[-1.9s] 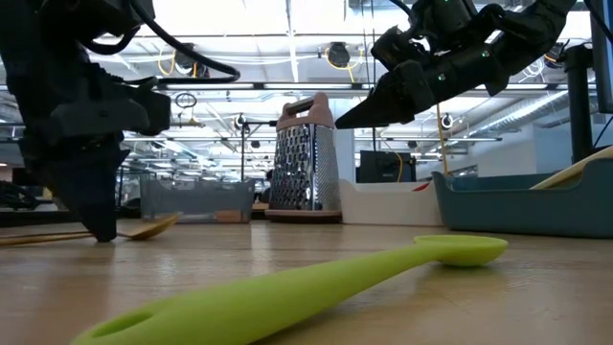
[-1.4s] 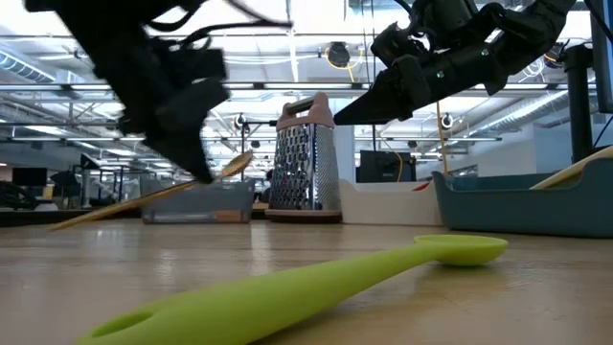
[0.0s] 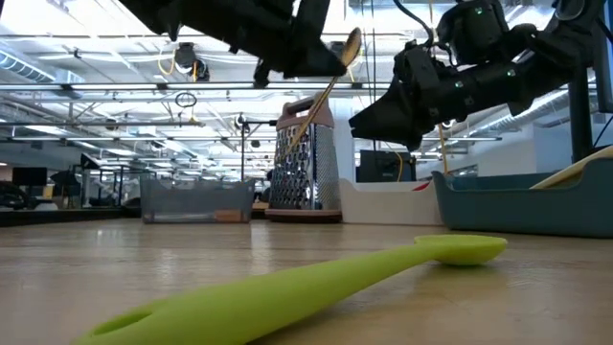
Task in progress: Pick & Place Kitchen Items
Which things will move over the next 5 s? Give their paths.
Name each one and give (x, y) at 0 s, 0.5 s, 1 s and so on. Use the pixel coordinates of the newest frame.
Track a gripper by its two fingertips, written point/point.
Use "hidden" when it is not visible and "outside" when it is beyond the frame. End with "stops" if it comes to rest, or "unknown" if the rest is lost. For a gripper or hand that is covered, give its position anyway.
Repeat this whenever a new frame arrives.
light wooden spoon: (330, 84) (337, 67) (337, 66) (332, 74) (335, 79) (351, 89) (372, 103) (395, 117) (405, 144) (414, 160) hidden
teal plastic bin: (536, 203) (536, 203) (536, 203) (536, 203) (536, 203) (536, 203) (536, 203) (536, 203) (528, 203) (523, 203) (522, 203)
robot's left gripper: (342, 71)/(342, 71) (352, 47)/(352, 47) (352, 50)/(352, 50) (351, 53)/(352, 52) (350, 60)/(350, 59) (342, 71)/(343, 70) (337, 84)/(337, 84) stops
robot's right gripper: (353, 122)/(355, 132) (339, 101)/(343, 111) (319, 96)/(322, 107) (319, 81)/(321, 90) (320, 92)/(321, 95) (344, 103)/(345, 105) (362, 95)/(362, 97) (400, 127)/(400, 128) (416, 154)/(416, 155) (421, 163)/(422, 163) (422, 179)/(423, 179)

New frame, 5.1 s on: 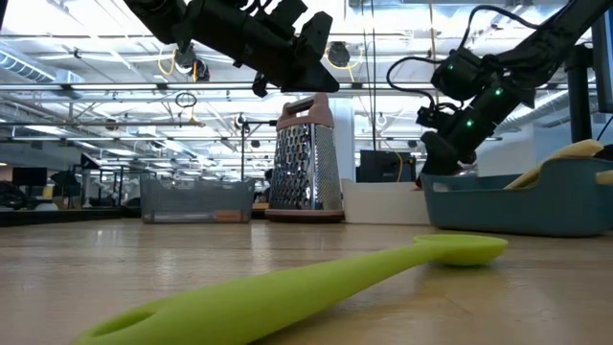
robot's left gripper: (336, 86)/(337, 86) (336, 86)/(337, 86) (334, 94)/(335, 93) (343, 97)/(344, 96) (342, 101)/(345, 99) (342, 99)/(351, 89) (344, 85)/(353, 69) (340, 61)/(347, 34) (324, 23)/outside outside (401, 94)/(446, 33)
robot's right gripper: (421, 180)/(423, 180) (404, 165)/(407, 165) (384, 149)/(388, 150) (374, 120)/(373, 123) (376, 95)/(371, 100) (380, 83)/(371, 90) (383, 108)/(373, 115) (390, 67)/(372, 85) (428, 8)/(402, 42) (421, 6)/(402, 41) (422, 7)/(402, 41)

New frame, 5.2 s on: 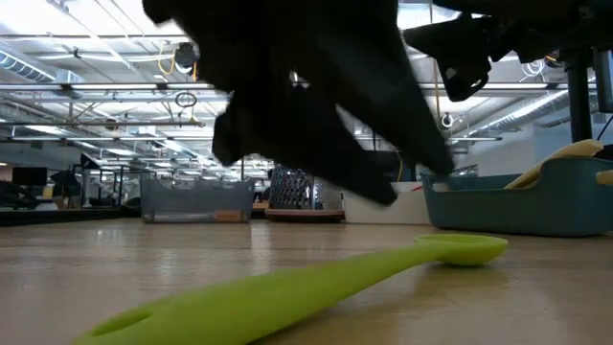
green silicone spoon: (287, 293) (284, 293) (314, 243) (310, 228) (294, 171) (338, 119) (368, 97) (378, 89) (386, 75) (370, 32) (353, 4)
robot's left gripper: (396, 183)/(442, 150) (383, 263)/(422, 257) (356, 265)/(362, 267) (354, 234)/(356, 235) (328, 178)/(329, 179) (358, 125)/(359, 125) (389, 90)/(390, 90) (391, 88)/(393, 88) (399, 70)/(401, 69) (391, 13)/(393, 12) outside
robot's right gripper: (430, 1)/(408, 37) outside/(420, 37) (449, 11)/(424, 51) (454, 66)/(431, 101) (456, 75)/(436, 112) (482, 95)/(461, 125) (446, 118)/(428, 129) (404, 116)/(414, 111) (395, 90)/(407, 86) (413, 43)/(420, 42) (446, 24)/(444, 32)

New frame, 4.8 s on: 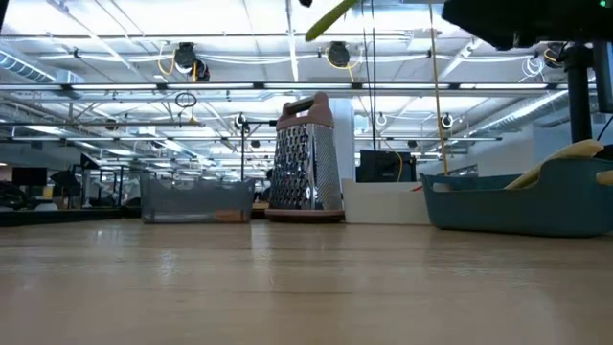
green silicone spoon: (354, 0) (352, 8) (351, 10) (352, 18) (370, 40) (391, 71) (414, 106) (426, 128) (428, 140) (430, 152) (431, 156)
robot's left gripper: outside outside outside outside (368, 10)/(369, 8) (353, 73)/(354, 73) (331, 86)/(333, 87) (322, 104)/(324, 105) (319, 108)/(321, 109) stops
robot's right gripper: (442, 9)/(441, 15) (433, 32)/(428, 42) (364, 24)/(362, 35) (337, 22)/(337, 30) (363, 59)/(363, 60) (407, 78)/(409, 75) (435, 107)/(435, 102) (432, 133)/(431, 128) (442, 146)/(441, 142) (442, 152)/(440, 147) (438, 151)/(436, 147)

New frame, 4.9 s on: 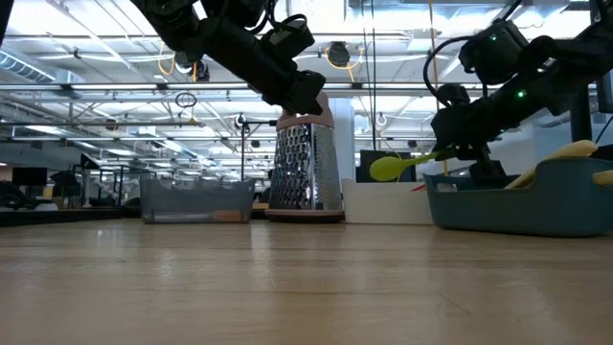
green silicone spoon: (432, 156) (426, 158) (423, 166) (425, 178) (426, 183) stops
robot's right gripper: (439, 153)/(437, 149) (432, 156)/(430, 151) (435, 159)/(432, 149) (420, 144)/(420, 133) (403, 125)/(405, 117) (404, 96)/(403, 101) (447, 86)/(437, 103) (576, 69)/(591, 101) outside outside outside

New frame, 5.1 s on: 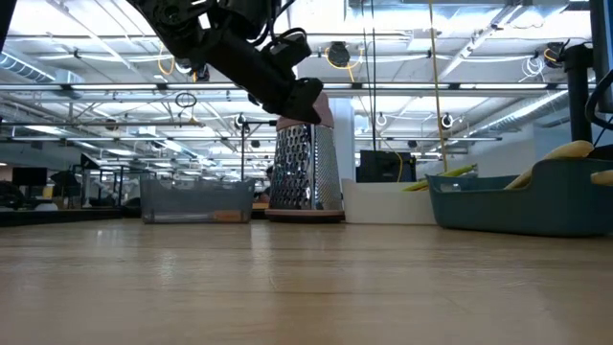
dark wooden spoon: hidden hidden (584, 133) (519, 122) (392, 84) (399, 119) (411, 162) (413, 182) stops
robot's right gripper: outside outside outside (509, 116)/(510, 120) (388, 79)/(388, 81) (399, 119)/(399, 118) (425, 167)/(424, 166) (407, 184)/(406, 183) (403, 182)/(400, 177) (399, 165)/(395, 157) (398, 132)/(398, 126)

